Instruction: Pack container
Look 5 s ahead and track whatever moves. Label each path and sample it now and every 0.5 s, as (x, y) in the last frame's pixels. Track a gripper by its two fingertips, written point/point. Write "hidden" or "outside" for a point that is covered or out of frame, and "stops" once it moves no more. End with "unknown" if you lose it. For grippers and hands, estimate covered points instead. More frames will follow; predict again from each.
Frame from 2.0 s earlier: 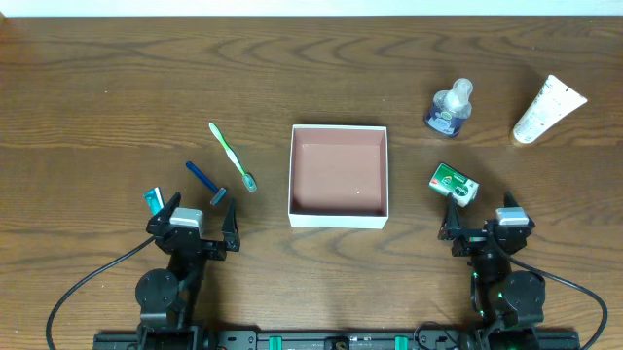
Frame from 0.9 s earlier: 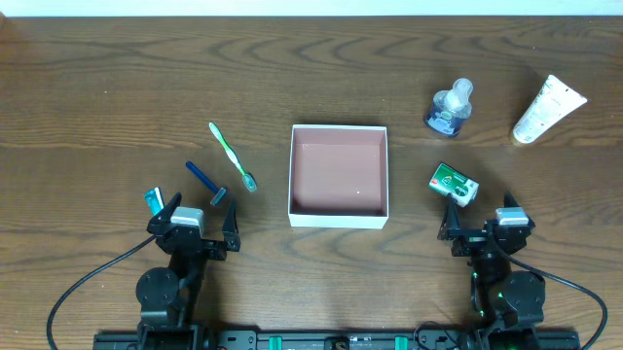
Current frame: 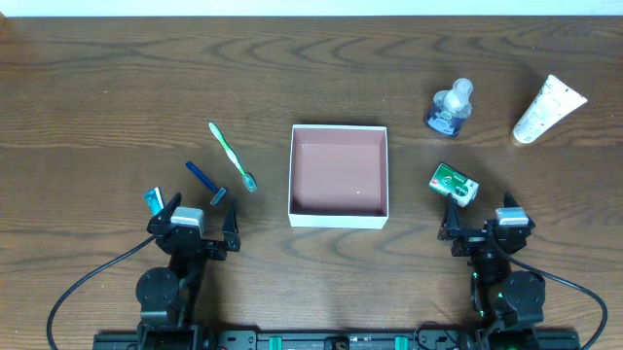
robot's right gripper: (450, 196)/(503, 194) (450, 196)/(503, 194) (450, 196)/(503, 194) (438, 199)/(489, 192) (428, 191)/(479, 172) (436, 122)/(493, 104) (538, 94)/(597, 110) (545, 79)/(598, 88) (551, 81)/(599, 86) (556, 86)/(575, 88) (555, 92)/(570, 93)

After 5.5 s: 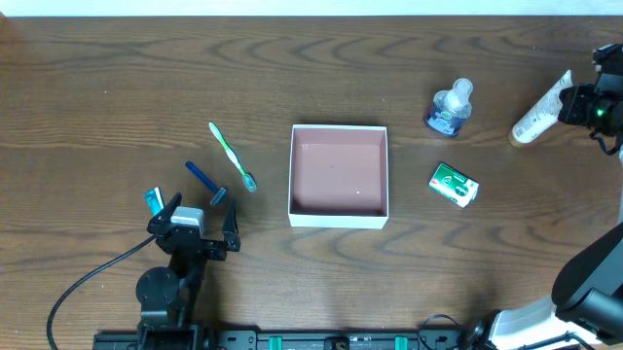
white lotion tube: (543, 111) (587, 97) (477, 99) (354, 113) (315, 124) (303, 123) (304, 120) (305, 120) (306, 122) stops
robot's right gripper: (563, 94)/(563, 94) (621, 78)/(621, 78) (505, 84)/(505, 84) (365, 90)/(365, 90) (313, 104)/(313, 104) (297, 110)/(297, 110) (302, 102)/(302, 102) (311, 99)/(311, 99) (314, 102)/(314, 102) (313, 102)/(313, 102) (290, 113)/(312, 112)

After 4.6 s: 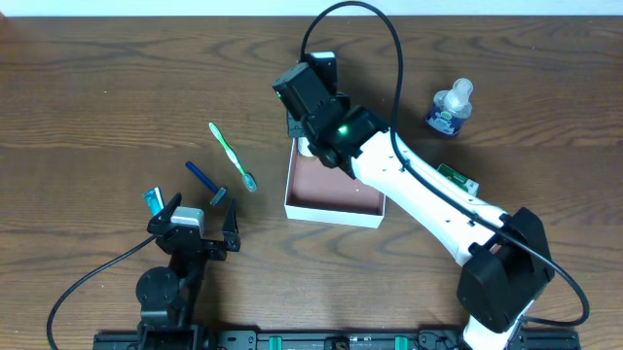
white box with pink interior: (338, 173) (338, 173) (338, 173) (338, 173) (338, 173) (341, 171) (343, 169) (346, 168) stops
robot's right gripper: (308, 103)/(315, 103) (287, 117)/(310, 115) (313, 118)/(347, 113) (343, 181)/(364, 179) (354, 199)/(374, 199) (366, 198)/(386, 199) (375, 193)/(396, 194) (370, 186)/(392, 186) (402, 146)/(433, 148) (418, 187)/(447, 189) (409, 195)/(437, 198)

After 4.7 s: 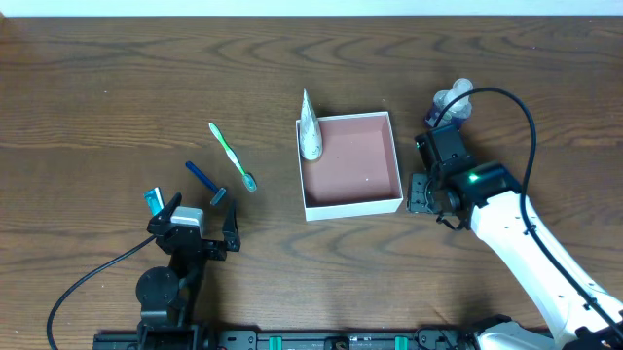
blue soap pump bottle: (449, 110) (449, 110) (449, 110) (449, 110) (449, 110) (449, 110) (449, 110) (449, 110) (450, 114) (448, 116) (436, 104)
robot's right gripper: (415, 195)/(443, 197) (408, 196)/(435, 199) (401, 192)/(428, 194) (429, 136)/(465, 141) (446, 94)/(497, 95) (450, 96)/(496, 96) (449, 92)/(484, 91) (453, 89)/(475, 87) (449, 87)/(472, 85) (453, 90)/(461, 89) (456, 70)/(467, 68)

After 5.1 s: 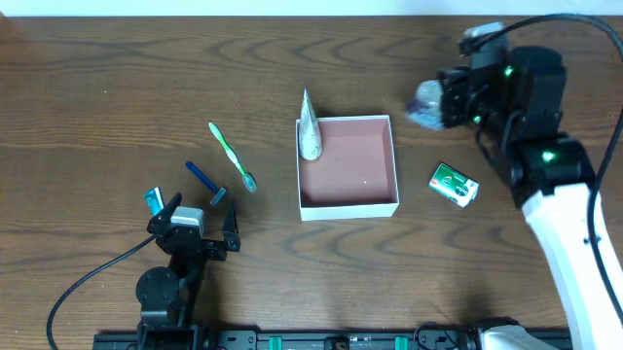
blue soap pump bottle: (433, 102) (361, 142) (352, 133) (345, 130) stops
robot's right gripper: (440, 73)/(451, 70) (353, 109)/(364, 103) (338, 99)/(349, 92) (333, 103)/(345, 94) (329, 101)/(347, 89) (343, 100)/(370, 86) (451, 151)/(488, 157) (442, 188)/(482, 192) (433, 182)/(478, 184) (429, 182)/(473, 173) (426, 198)/(467, 188)

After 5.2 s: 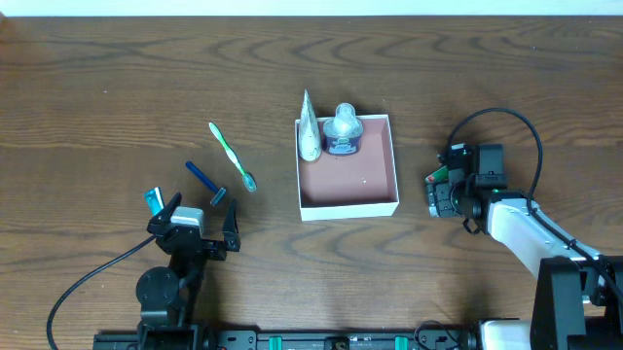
green and white soap carton: (445, 190) (447, 189) (450, 188) (449, 140) (401, 136) (385, 138) (376, 145) (372, 154) stops
robot's right gripper: (431, 195)/(465, 189) (437, 193)/(461, 195) (440, 188)/(461, 190) (436, 141)/(457, 142) (390, 137)/(409, 137) (370, 139)/(389, 141) (366, 137)/(388, 139) (360, 127)/(390, 130) (367, 124)/(409, 126) (498, 135)/(547, 163) (534, 158)/(577, 196)

